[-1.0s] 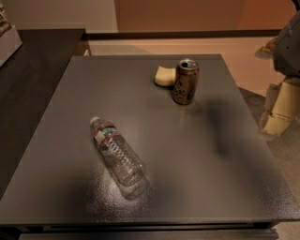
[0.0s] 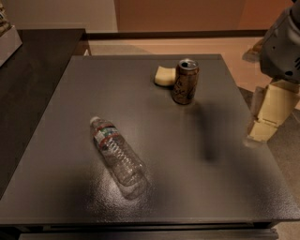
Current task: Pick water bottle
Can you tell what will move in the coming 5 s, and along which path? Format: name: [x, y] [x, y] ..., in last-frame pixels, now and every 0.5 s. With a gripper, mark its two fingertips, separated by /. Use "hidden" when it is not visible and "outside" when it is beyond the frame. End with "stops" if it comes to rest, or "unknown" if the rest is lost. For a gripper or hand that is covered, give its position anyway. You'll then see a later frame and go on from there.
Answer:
robot gripper: [252, 143]/[245, 58] [211, 158]/[215, 68] [168, 165]/[185, 79] [138, 166]/[164, 86] [125, 164]/[162, 90] [113, 162]/[160, 94] [99, 165]/[154, 101] [86, 168]/[147, 110] [77, 169]/[141, 118] [90, 164]/[128, 134] [95, 157]/[120, 136]

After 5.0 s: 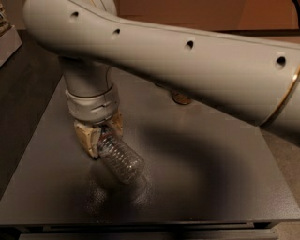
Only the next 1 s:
clear plastic water bottle: [115, 150] [109, 137] [102, 117]
robot gripper: [95, 157]/[120, 136] [90, 143]/[112, 124] [82, 123]/[103, 103]

